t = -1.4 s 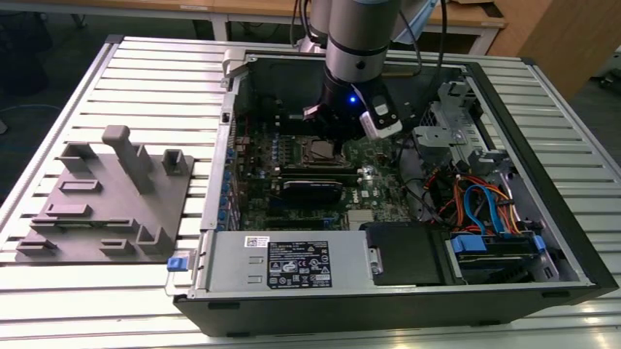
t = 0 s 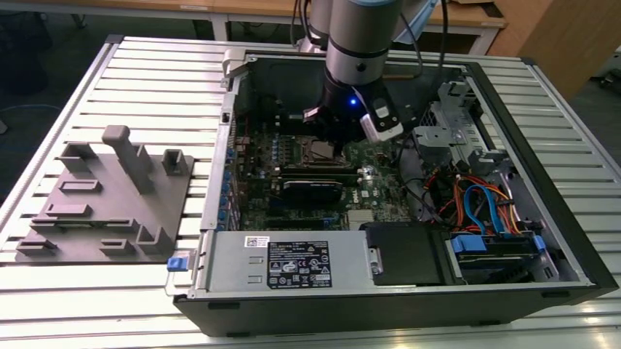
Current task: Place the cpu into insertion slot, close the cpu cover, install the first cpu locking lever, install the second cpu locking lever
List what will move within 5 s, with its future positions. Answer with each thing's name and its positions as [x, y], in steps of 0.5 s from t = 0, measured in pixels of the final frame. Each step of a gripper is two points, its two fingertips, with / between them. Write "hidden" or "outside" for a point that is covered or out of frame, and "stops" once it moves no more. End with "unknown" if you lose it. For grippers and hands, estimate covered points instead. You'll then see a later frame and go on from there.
metal cpu locking lever: [341, 151] [339, 152] [338, 152] [338, 152] [337, 152] [336, 153] [335, 153] [332, 154] [329, 155] stops
gripper: [335, 159]/[335, 159] [335, 160]/[335, 160] [335, 160]/[335, 160] [334, 160]/[334, 160] [333, 160]/[332, 160] [333, 161]/[333, 161] [330, 162]/[330, 162] [324, 161]/[324, 161] [320, 161]/[320, 161] [316, 163]/[316, 163] [313, 165]/[313, 165]

